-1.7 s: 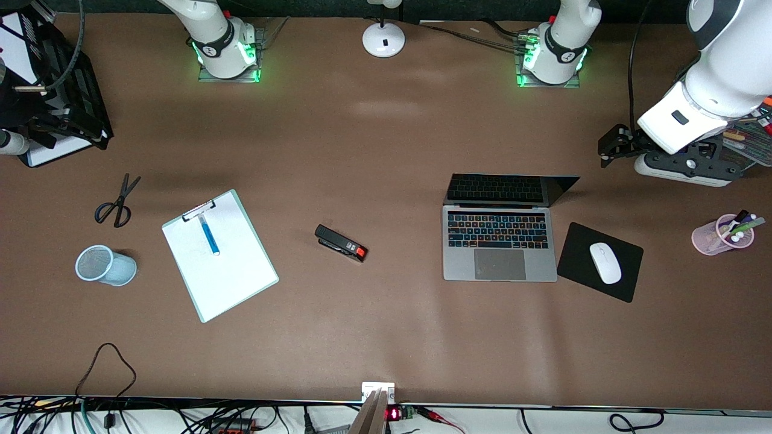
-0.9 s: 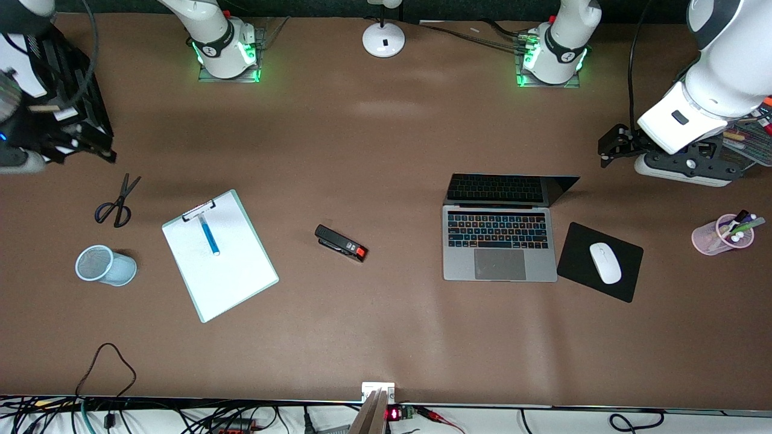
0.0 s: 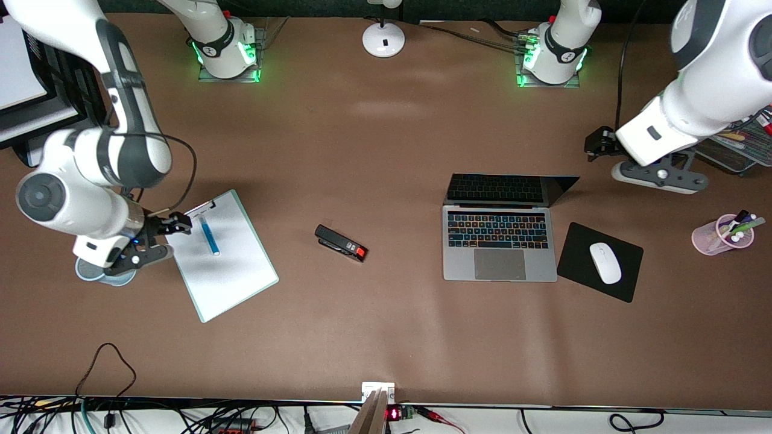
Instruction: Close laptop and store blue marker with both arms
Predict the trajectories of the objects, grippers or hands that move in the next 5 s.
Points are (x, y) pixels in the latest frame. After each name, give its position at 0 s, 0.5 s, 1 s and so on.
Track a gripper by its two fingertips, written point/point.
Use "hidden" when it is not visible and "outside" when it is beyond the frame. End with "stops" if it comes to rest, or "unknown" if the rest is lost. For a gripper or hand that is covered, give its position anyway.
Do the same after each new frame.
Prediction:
silver laptop: (502, 228) (502, 228) (502, 228) (502, 229) (502, 231) (502, 237) (502, 244) stops
blue marker: (209, 234) (209, 234) (209, 234) (209, 234) (209, 234) (187, 235) (142, 233) (93, 227) (66, 239) (61, 253) (71, 257)
robot's left gripper: (590, 158)/(636, 167) (578, 145)/(598, 150) (558, 135)/(559, 135) (521, 147)/(521, 148) (510, 171)/(510, 171) (505, 190)/(505, 190) (504, 216)/(505, 216) (501, 238)/(501, 239) (501, 258)/(502, 258) (498, 270)/(498, 270) (495, 276)/(495, 276)
robot's right gripper: (155, 243)/(186, 232) (187, 252)/(204, 244) (200, 258)/(217, 249) (206, 258)/(219, 251) (211, 257)/(218, 253) (194, 262)/(200, 259) (151, 265)/(157, 261) (110, 251)/(115, 245) (69, 247)/(73, 240) (71, 258)/(75, 250) (76, 261)/(80, 254)

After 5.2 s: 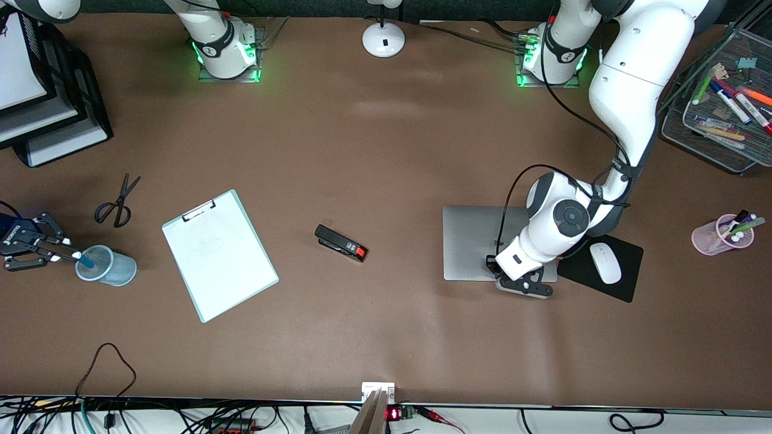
blue marker: (75, 256) (90, 258) (104, 265) stops
robot's left gripper: (495, 276)/(496, 276) (510, 265)/(510, 266) (544, 223)/(545, 223) (565, 203)/(591, 210) (587, 171)/(635, 183) (625, 154)/(674, 165) (621, 147)/(668, 154) (626, 155)/(672, 160) (629, 157)/(677, 162) stops
robot's right gripper: (79, 260)/(84, 253) (86, 257)/(89, 250) (77, 258)/(89, 235) (75, 258)/(88, 222) (79, 253)/(91, 219) (69, 242)/(87, 212) (70, 219)/(97, 200) (62, 195)/(99, 184) (56, 176)/(99, 175) (55, 147)/(99, 150) (60, 133)/(106, 136)

